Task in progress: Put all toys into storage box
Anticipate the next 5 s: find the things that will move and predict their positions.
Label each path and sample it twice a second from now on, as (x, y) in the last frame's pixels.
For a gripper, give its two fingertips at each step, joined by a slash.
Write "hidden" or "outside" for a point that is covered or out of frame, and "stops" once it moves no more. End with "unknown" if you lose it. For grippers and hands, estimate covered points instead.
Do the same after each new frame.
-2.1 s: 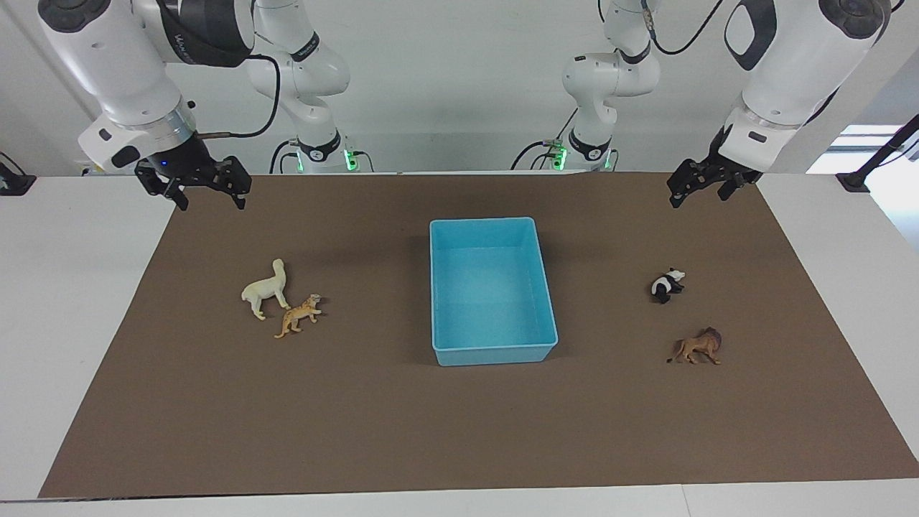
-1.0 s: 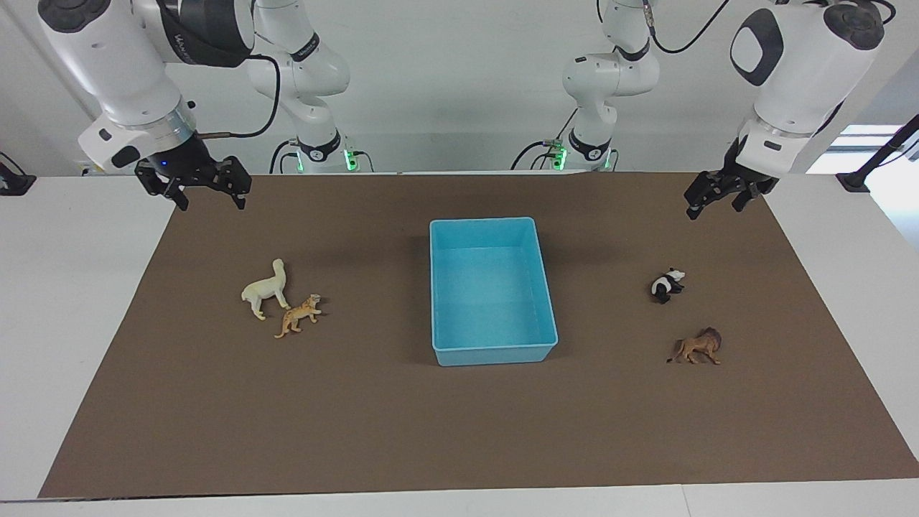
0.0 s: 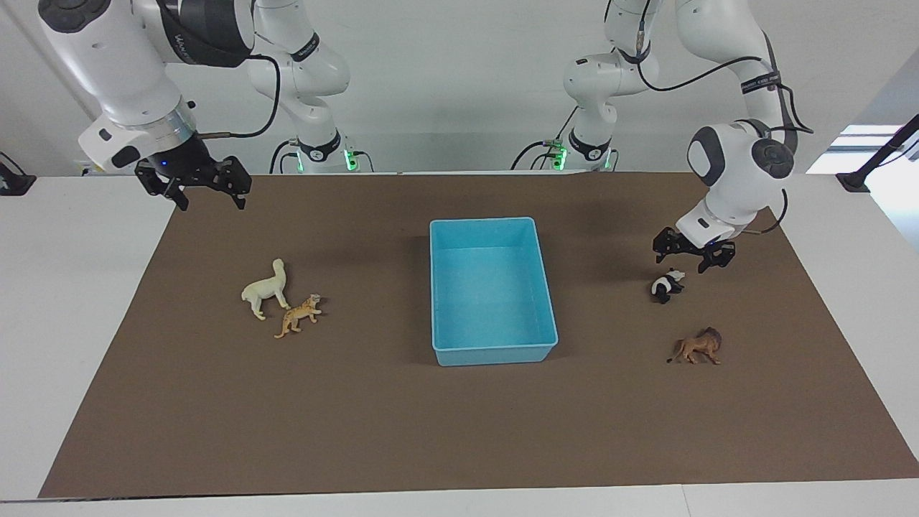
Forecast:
black and white toy panda: (668, 286) (668, 286) (668, 286) (667, 288) (629, 284) (468, 261) (460, 260) (484, 277) (455, 304) stops
robot's left gripper: (661, 261)/(701, 270) (655, 268)/(692, 276) (649, 274)/(684, 281) (661, 279)/(674, 280) (621, 277)/(634, 275) (433, 255)/(445, 254) (438, 259)/(450, 256) (466, 272)/(478, 268) (473, 270)/(505, 258) (592, 286)/(614, 262) (669, 293)/(679, 263)

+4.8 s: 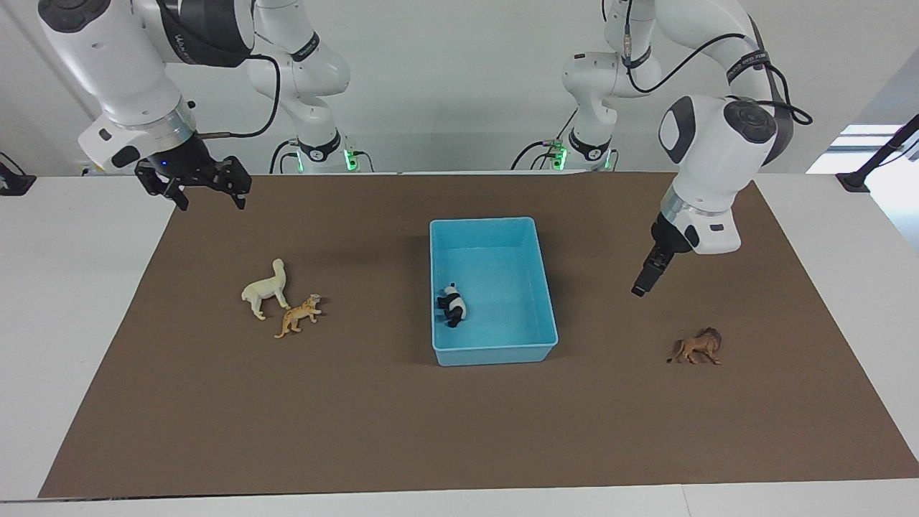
brown toy lion: (698, 346) (698, 346) (698, 346) (698, 346) (698, 346) (698, 346) (699, 349) (692, 341) (613, 291) (499, 271) (515, 327)
robot's left gripper: (638, 293)/(653, 265) (724, 291)/(721, 257) (738, 318)/(715, 283) (745, 358)/(716, 324) (731, 366)/(704, 332) (716, 367)/(690, 334) (708, 361)/(694, 343) (695, 350)/(687, 337) (626, 305)/(620, 291) (498, 287)/(499, 275) (519, 291)/(523, 260)

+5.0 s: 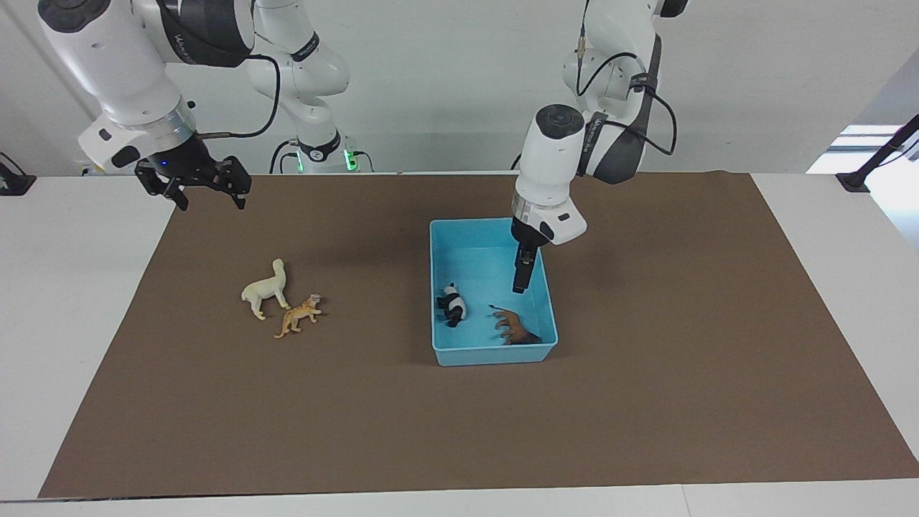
cream toy llama: (267, 289) (267, 289) (267, 289) (267, 289) (267, 289) (267, 289) (267, 289) (267, 289) (266, 286) (294, 271) (409, 263)
robot's left gripper: (518, 292)/(522, 260) (654, 266)/(670, 235) (714, 211)/(754, 197) (705, 205)/(750, 199) (698, 206)/(745, 204) stops
robot's right gripper: (186, 206)/(239, 205) (186, 206)/(239, 205) (183, 206)/(236, 206) (182, 225)/(229, 233) (205, 269)/(230, 296) (235, 282)/(249, 311) (257, 275)/(270, 304) (257, 275)/(270, 303) (262, 284)/(270, 298) (256, 271)/(268, 282) (399, 259)/(416, 265)

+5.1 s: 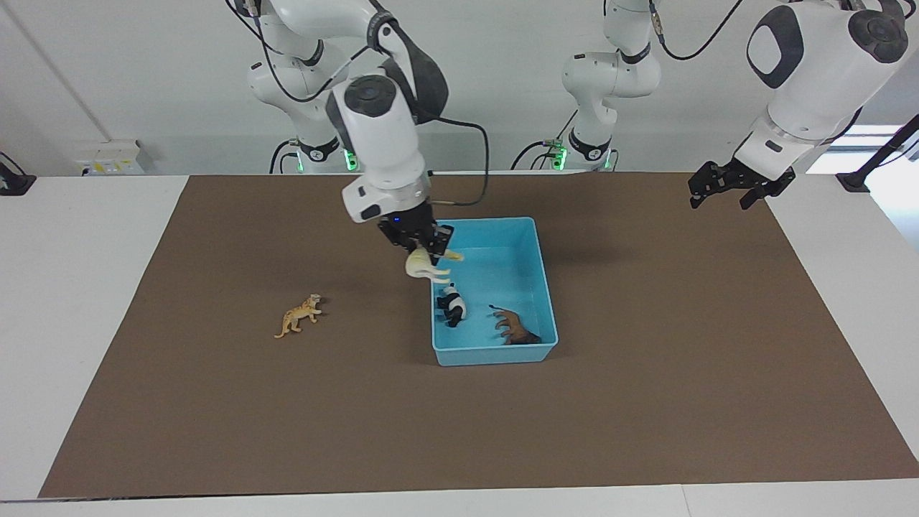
cream toy llama: (429, 263) (483, 288) (488, 286) stops
orange toy tiger: (299, 314) (299, 314) (299, 314) (299, 314) (299, 314) (299, 314) (298, 313) (300, 309) (335, 295) (449, 269) (473, 305)
robot's right gripper: (419, 260)/(437, 264) (456, 267)/(488, 271) (354, 278)/(397, 290) (283, 282)/(307, 309) (286, 282)/(302, 311) (280, 291)/(293, 319) (286, 297)/(298, 323) (293, 307)/(299, 316) (314, 289)/(324, 296) (450, 263)/(464, 266) (451, 256)/(486, 261)

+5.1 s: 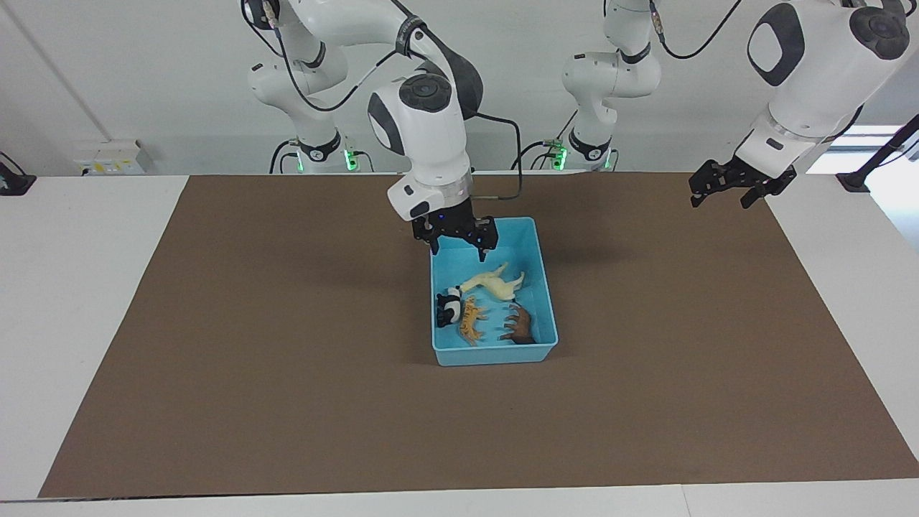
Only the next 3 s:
robot's right gripper: (436, 254)/(479, 261) (299, 252)/(349, 253) (208, 196)/(262, 197) (197, 198)/(246, 201) (194, 206)/(241, 210) (181, 206)/(231, 209) (182, 206)/(231, 209)

